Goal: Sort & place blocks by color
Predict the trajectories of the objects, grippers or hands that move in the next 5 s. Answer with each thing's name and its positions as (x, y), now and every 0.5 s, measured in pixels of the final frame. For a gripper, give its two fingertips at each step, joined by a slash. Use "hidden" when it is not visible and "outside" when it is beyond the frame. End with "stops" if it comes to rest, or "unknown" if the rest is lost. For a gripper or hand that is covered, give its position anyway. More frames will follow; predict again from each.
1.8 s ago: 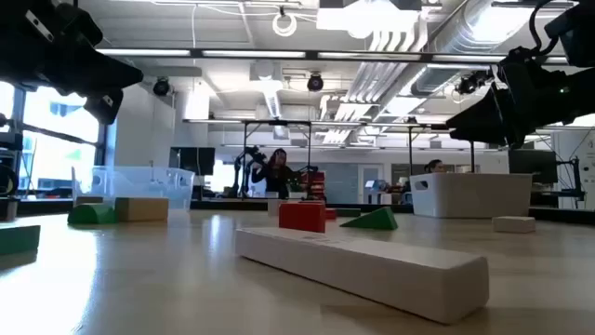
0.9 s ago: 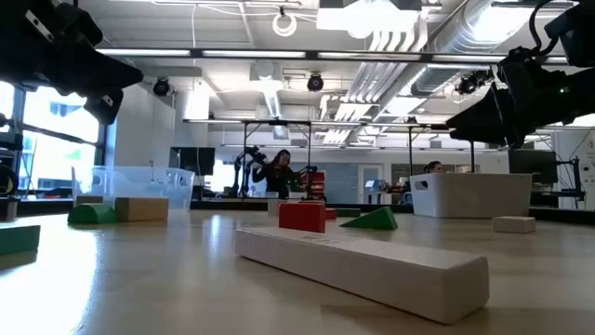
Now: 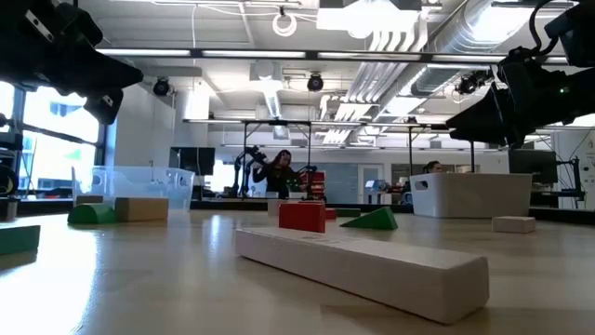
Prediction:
robot's right gripper: (446, 126)/(450, 135) (446, 126)/(450, 135) (446, 126)/(450, 135) (446, 126)/(450, 135) (446, 126)/(450, 135) (446, 126)/(450, 136) (446, 123)/(449, 136) (443, 70)/(442, 91) (449, 8)/(451, 26) (429, 23)/(433, 39) (405, 78)/(407, 91)

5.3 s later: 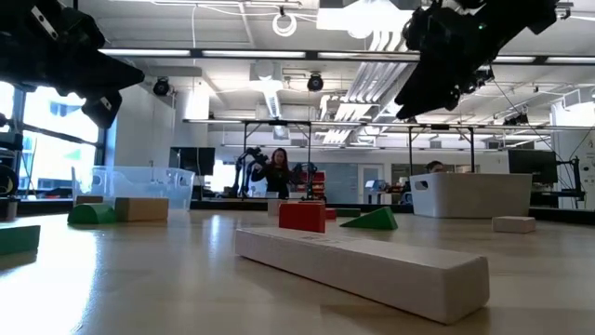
green triangular block: (375, 220) (375, 220) (375, 220) (374, 220) (380, 205) (400, 167) (419, 130) (440, 114) (463, 133) (476, 144) hidden
robot's right gripper: (393, 108)/(395, 120) (377, 151)/(380, 161) (374, 198)/(377, 202) (374, 226)/(378, 227) (372, 223)/(375, 224) (352, 163)/(357, 165) (396, 110)/(403, 112) (455, 128)/(464, 127) (478, 144)/(487, 142) (465, 158)/(475, 157) (458, 185)/(467, 184)

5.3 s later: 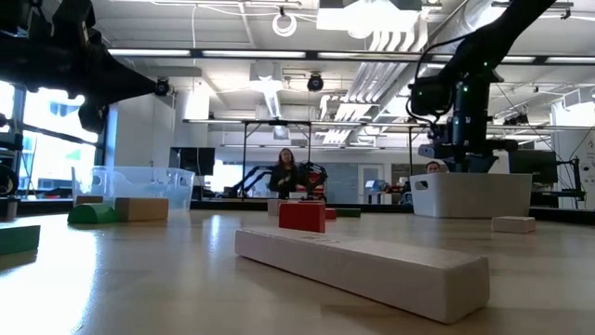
tan wooden block: (141, 209) (141, 209) (141, 209) (141, 209) (141, 209) (141, 209) (141, 209) (141, 209) (140, 209) (139, 208) (156, 183)
robot's left gripper: (159, 89)/(159, 88) (159, 93)/(160, 81) (155, 76)/(155, 65) (158, 103)/(162, 96) (155, 144)/(162, 140) (143, 177)/(154, 173) (152, 179)/(162, 176) (150, 185)/(168, 179) (147, 202)/(166, 198) (142, 217)/(152, 217) (162, 193)/(171, 191)
robot's right gripper: (459, 193)/(469, 192) (455, 187)/(473, 185) (442, 151)/(460, 153) (431, 117)/(447, 122) (432, 118)/(449, 123) (432, 119)/(449, 123) (433, 119)/(449, 124) (434, 120)/(451, 125) (435, 121)/(452, 126) (430, 120)/(446, 127) (408, 103)/(422, 113)

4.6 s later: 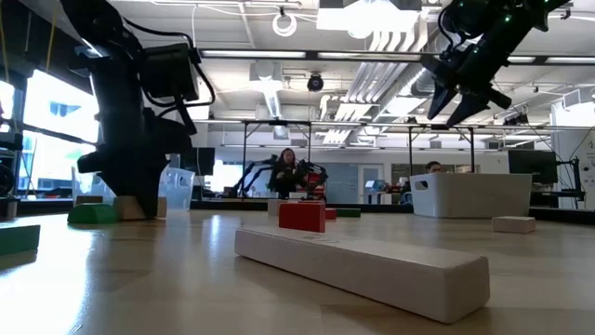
tan wooden block: (139, 207) (160, 177) (173, 135) (159, 139) (147, 154) (148, 158) (147, 170) (140, 195) (139, 201) stops
robot's left gripper: (145, 216)/(154, 215) (168, 182)/(176, 180) (176, 138)/(183, 136) (158, 140)/(165, 140) (143, 155)/(153, 156) (147, 163)/(157, 163) (146, 165)/(158, 163) (153, 162)/(168, 158) (159, 152)/(175, 146) (168, 120)/(181, 110) (162, 89)/(176, 81)
robot's right gripper: (428, 119)/(444, 126) (399, 92)/(412, 105) (379, 55)/(389, 73) (357, 40)/(366, 61) (322, 26)/(329, 51) outside/(308, 19) (298, 27)/(310, 49) (317, 57)/(331, 75) (312, 50)/(326, 70) (307, 71)/(324, 90) (301, 121)/(323, 139)

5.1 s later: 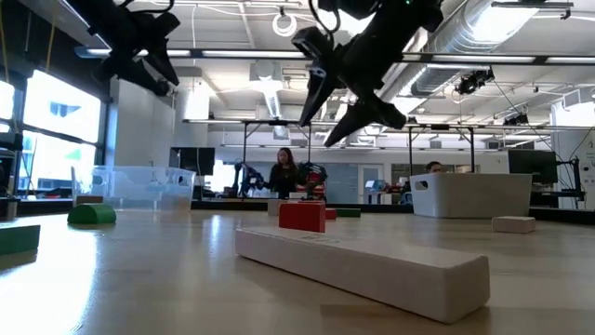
red rectangular block: (303, 215) (303, 215) (303, 215) (303, 215) (303, 215) (304, 215) (313, 211) (339, 183) (377, 151) (425, 127) (489, 108)
robot's left gripper: (161, 91)/(174, 84) (157, 103)/(171, 97) stops
robot's right gripper: (301, 130)/(323, 148) (279, 135)/(303, 155) (264, 103)/(287, 119) (283, 149)/(310, 158) (288, 184)/(316, 190) (292, 217)/(321, 219) (306, 215)/(318, 216) (334, 180)/(344, 179) (384, 150)/(390, 146) (424, 153)/(428, 146) (508, 141)/(517, 138)

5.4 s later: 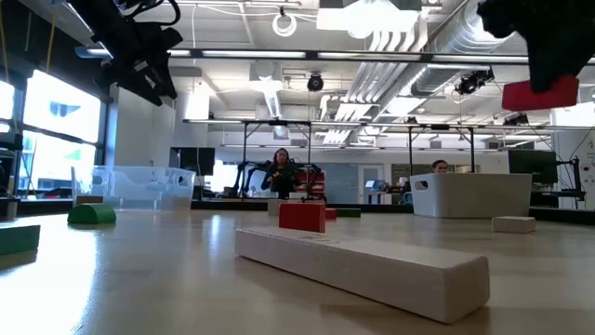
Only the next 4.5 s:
red rectangular block: (540, 93) (584, 53) hidden hidden hidden hidden hidden hidden hidden hidden
robot's left gripper: (159, 102)/(172, 96) (168, 99)/(182, 89) (168, 86)/(183, 69) (157, 85)/(174, 65) (145, 100)/(166, 79) (92, 107)/(118, 90) (37, 148)/(70, 137) (28, 140)/(68, 122) (15, 181)/(59, 164) (28, 219)/(74, 205)
robot's right gripper: (543, 93)/(552, 98) outside outside outside outside outside outside outside outside outside

